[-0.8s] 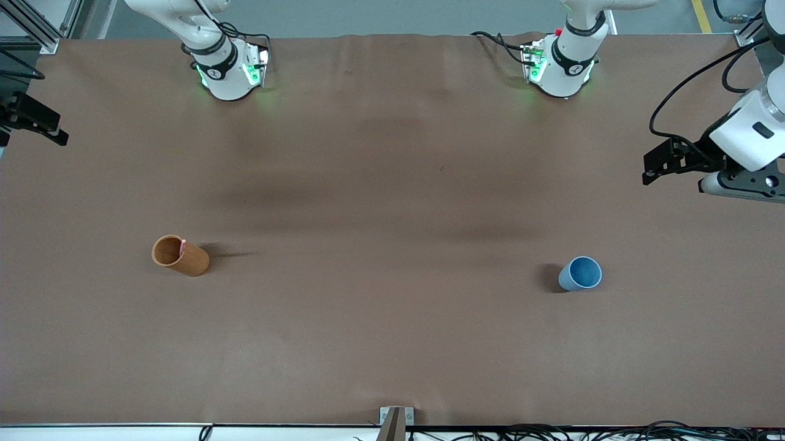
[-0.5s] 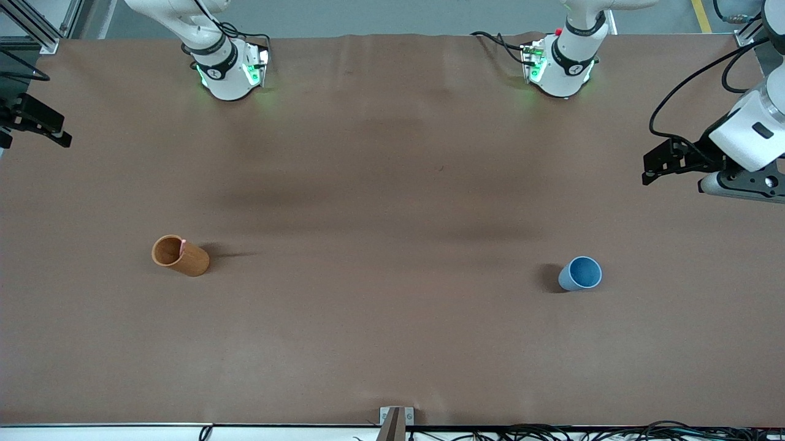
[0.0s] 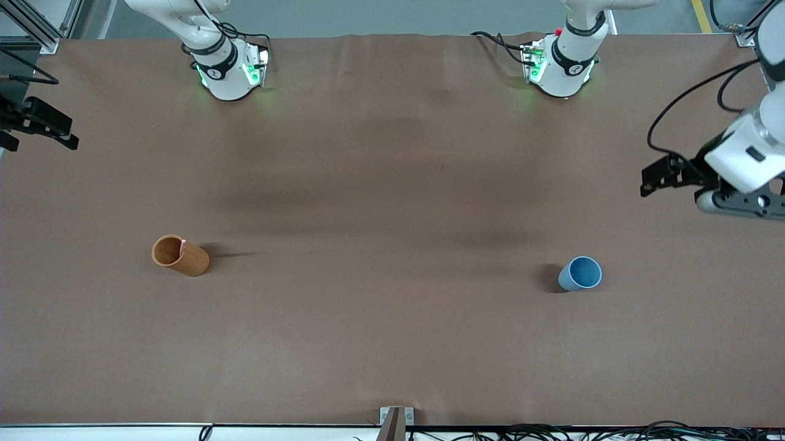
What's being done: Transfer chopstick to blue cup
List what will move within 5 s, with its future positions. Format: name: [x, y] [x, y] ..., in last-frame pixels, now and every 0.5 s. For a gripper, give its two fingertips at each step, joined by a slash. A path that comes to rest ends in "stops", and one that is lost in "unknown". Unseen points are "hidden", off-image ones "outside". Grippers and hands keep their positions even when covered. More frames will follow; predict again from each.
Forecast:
blue cup: [580, 273] [580, 273] [580, 273] [580, 273] [577, 276] [530, 267] [456, 240] [410, 230] [401, 234] stops
pink chopstick: [183, 250] [183, 250] hidden hidden hidden hidden hidden hidden [118, 219] [148, 224] [253, 214]
robot's left gripper: [643, 193]/[692, 199] [614, 263]/[654, 266] [585, 270]/[619, 273] [580, 273]/[600, 275] [589, 278]/[591, 278] [550, 271]/[552, 271] [467, 239]/[469, 238] [415, 222]/[417, 221] [410, 233]/[413, 232] [410, 245]/[431, 238] [507, 228]/[552, 222]
robot's right gripper: [19, 147]/[75, 145] [61, 196]/[110, 193] [128, 250]/[164, 247] [162, 252]/[191, 246] [163, 246]/[185, 240] [172, 246]/[186, 243] [172, 247]/[179, 246] [165, 248]/[169, 247] [122, 233]/[127, 232] [121, 208]/[126, 207] [225, 200]/[230, 200]

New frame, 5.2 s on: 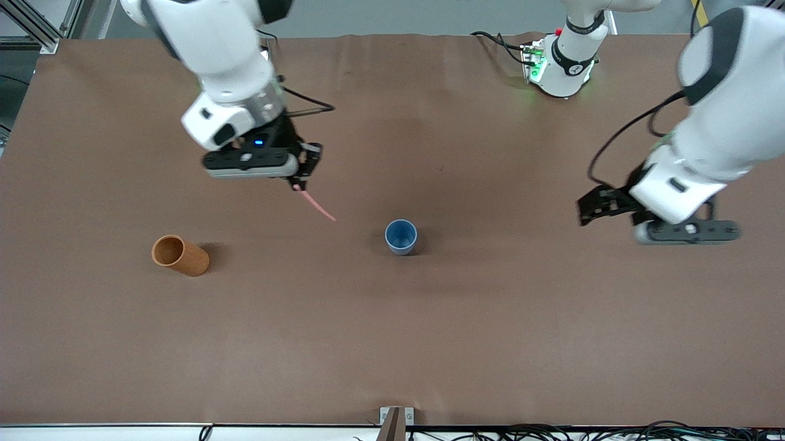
pink chopstick: [316, 205] [384, 207] [397, 209] [396, 222] [395, 236] [390, 247] stops
robot's left gripper: [581, 221]/[629, 221] [643, 177]/[696, 184] [633, 175]/[686, 183] [635, 175]/[687, 183] [646, 165]/[700, 172] [660, 167]/[714, 173] stops
robot's right gripper: [297, 187]/[302, 187] [371, 190]/[375, 190] [388, 192]/[392, 192] [401, 213]/[404, 213] [391, 219]/[407, 218] [328, 224]/[372, 227] [181, 204]/[231, 211] [63, 184]/[114, 192] [12, 157]/[67, 163] [30, 149]/[84, 152] [30, 151]/[84, 152]

